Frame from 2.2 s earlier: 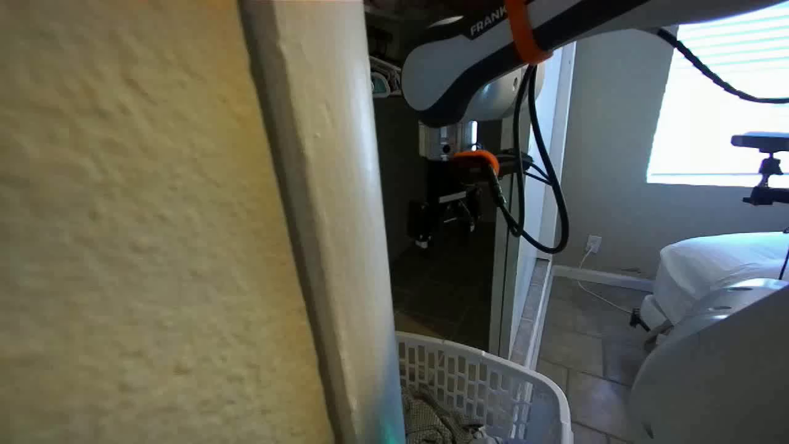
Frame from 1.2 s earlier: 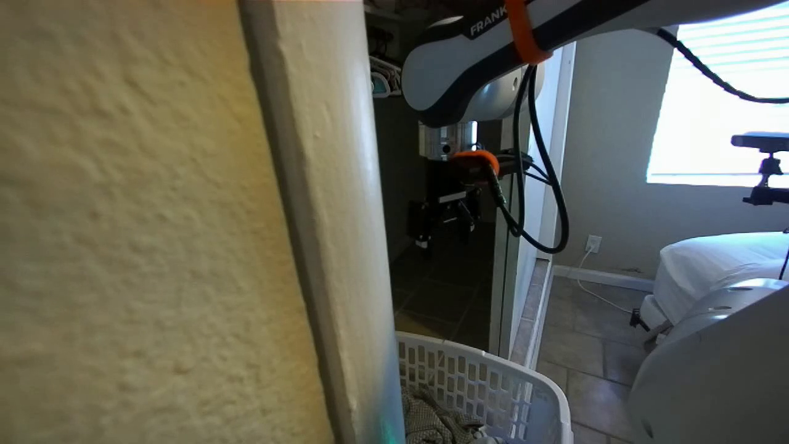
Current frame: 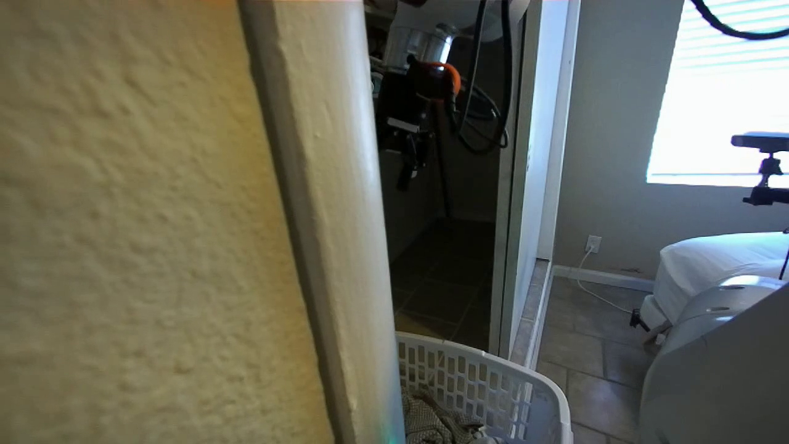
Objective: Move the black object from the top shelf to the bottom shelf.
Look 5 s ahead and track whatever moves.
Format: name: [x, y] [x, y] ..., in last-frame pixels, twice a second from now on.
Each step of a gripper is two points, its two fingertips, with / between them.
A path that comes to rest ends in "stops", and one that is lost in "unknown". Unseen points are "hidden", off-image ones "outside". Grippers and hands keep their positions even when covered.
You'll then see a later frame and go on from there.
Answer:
robot gripper: [365, 187]/[402, 189] [334, 136]/[362, 154] [317, 120]/[340, 144] [287, 94]/[306, 121] [268, 83]/[285, 110] [252, 73]/[267, 100] [246, 70]/[261, 97] [238, 79]/[253, 106] [239, 83]/[253, 110] [241, 88]/[253, 108] [244, 93]/[252, 105]

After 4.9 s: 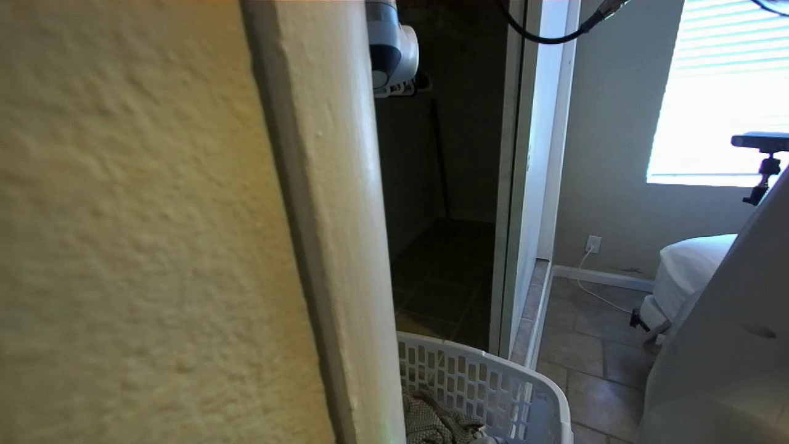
robot gripper: [244, 92]/[251, 105] [245, 94]/[253, 106] [251, 95]/[258, 107] [256, 99]/[263, 112] [267, 108]/[275, 121] [275, 132]/[282, 144] [271, 154]/[278, 166] [257, 166]/[264, 178] [243, 172]/[251, 184] [233, 175]/[240, 187] [230, 176]/[237, 188]

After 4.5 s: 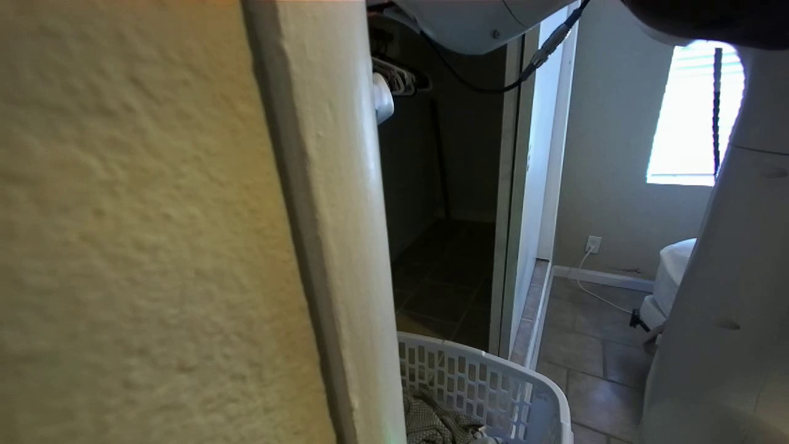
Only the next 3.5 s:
robot gripper: [232, 175]/[239, 187] [229, 176]/[237, 188] [227, 176]/[235, 189] [224, 171]/[237, 195] [226, 157]/[241, 184] [242, 149]/[258, 176] [262, 144]/[280, 169] [282, 138]/[302, 163]

